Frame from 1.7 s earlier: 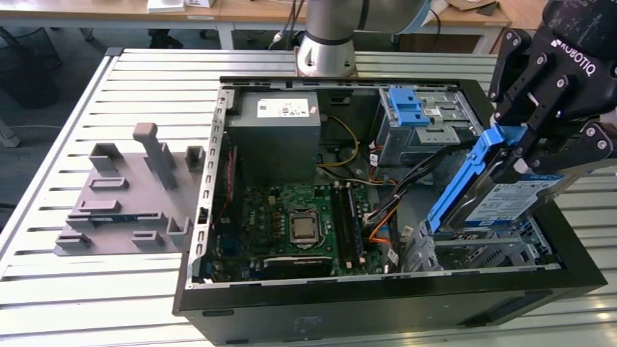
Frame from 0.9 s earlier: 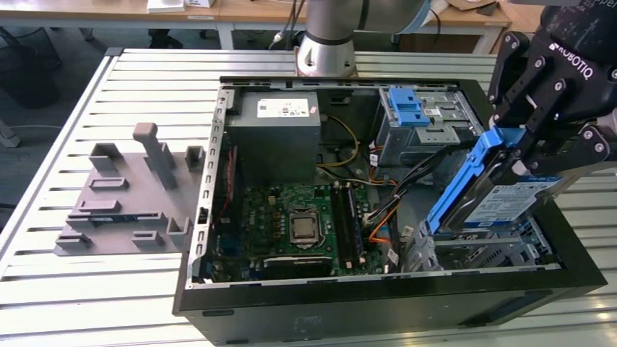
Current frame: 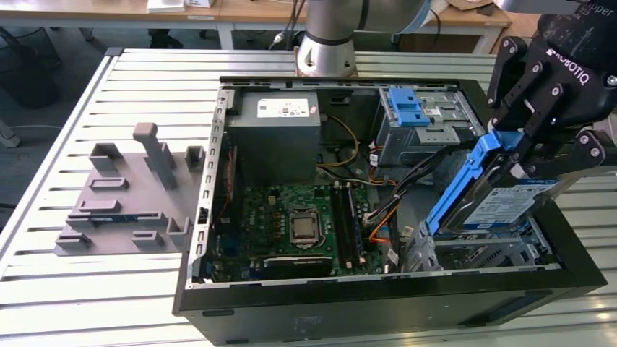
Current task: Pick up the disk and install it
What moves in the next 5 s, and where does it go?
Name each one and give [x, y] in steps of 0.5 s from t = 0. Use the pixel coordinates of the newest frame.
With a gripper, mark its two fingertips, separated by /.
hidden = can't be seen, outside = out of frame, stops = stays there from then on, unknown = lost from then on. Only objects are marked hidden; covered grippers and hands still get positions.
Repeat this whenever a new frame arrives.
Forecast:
hard disk in blue caddy: [505, 188] [504, 189] [503, 190] [502, 192] [501, 193] [500, 194] [499, 195] [498, 196] stops
gripper: [487, 158]/[499, 181] [486, 159]/[498, 182] [485, 161]/[497, 183] [484, 162]/[496, 184] [483, 163]/[495, 186] [482, 165]/[494, 187] [481, 166]/[493, 188] [481, 167]/[492, 190] stops

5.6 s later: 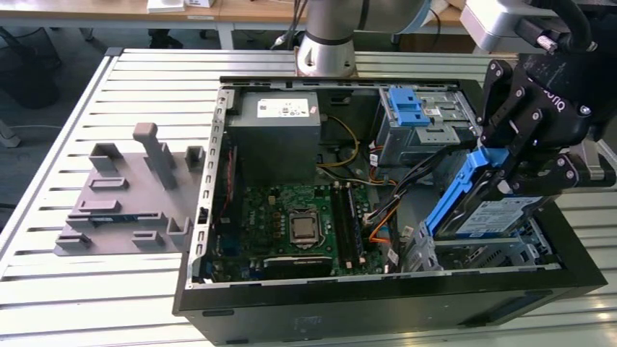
gripper: [477, 172]/[488, 194] [476, 173]/[487, 195] [476, 174]/[486, 196] [475, 175]/[486, 197] [475, 176]/[485, 198] [474, 177]/[484, 199] [473, 177]/[483, 200] [472, 178]/[483, 201] stops

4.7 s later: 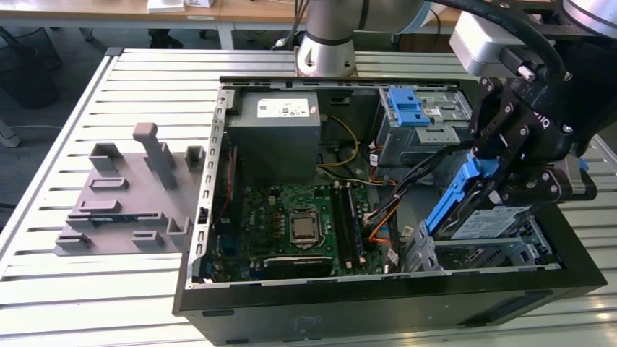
hard disk in blue caddy: [488, 207] [487, 208] [486, 209] [486, 209] [485, 210] [483, 213] [481, 215] [478, 218] [476, 221] [474, 223] [472, 225]
gripper: [470, 181]/[480, 203] [470, 182]/[479, 204] [470, 183]/[479, 205] [469, 183]/[479, 205] [469, 183]/[479, 205] [467, 186]/[476, 208] [464, 190]/[473, 212] [462, 194]/[471, 215] [460, 196]/[468, 218] stops

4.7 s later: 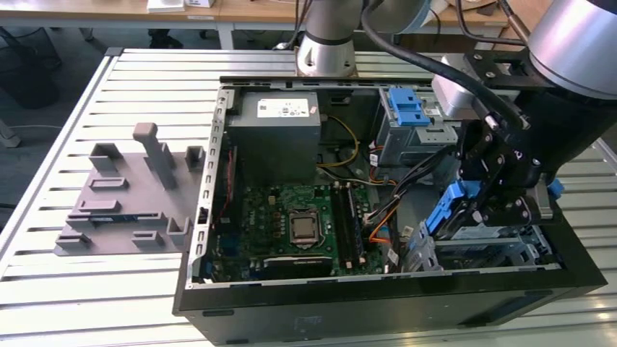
hard disk in blue caddy: [473, 224] [472, 226] [469, 229] [467, 231] [465, 233] [464, 234] [461, 238] [456, 245] [450, 252] stops
gripper: [458, 199]/[466, 220] [456, 201]/[465, 222] [454, 204]/[463, 225] [453, 206]/[461, 227] [451, 209]/[459, 229] [450, 210]/[458, 231] [450, 210]/[458, 231] [450, 207]/[459, 233] [449, 208]/[458, 235] [450, 215]/[455, 229] [452, 221]/[453, 223]

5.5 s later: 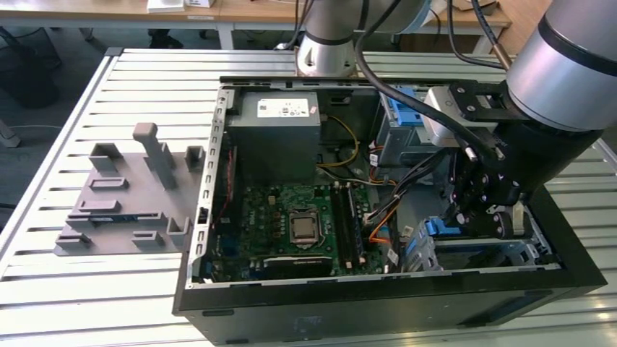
gripper: [453, 222]/[453, 222] [453, 222]/[453, 222] [453, 222]/[453, 222] [459, 221]/[459, 222] [464, 221]/[465, 221] [466, 219]/[467, 219] [469, 216]/[469, 217] [479, 216]/[480, 216] [485, 215]/[485, 215] [487, 212]/[487, 212] [491, 208]/[491, 209]

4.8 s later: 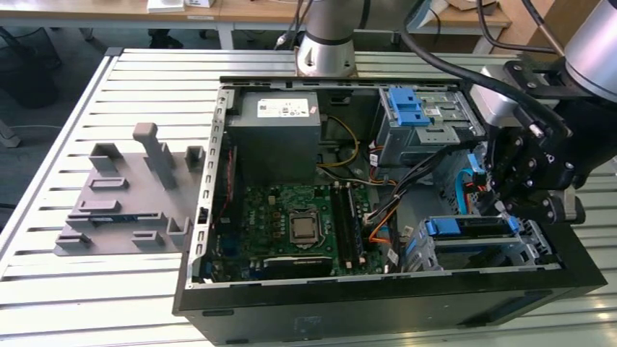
gripper: [489, 210]/[489, 210] [495, 206]/[495, 206] [495, 200]/[495, 201] [497, 196]/[497, 197] [498, 196]/[499, 196] [499, 196]/[499, 197] [497, 196]/[498, 197] [492, 187]/[497, 197] [489, 184]/[496, 199] stops

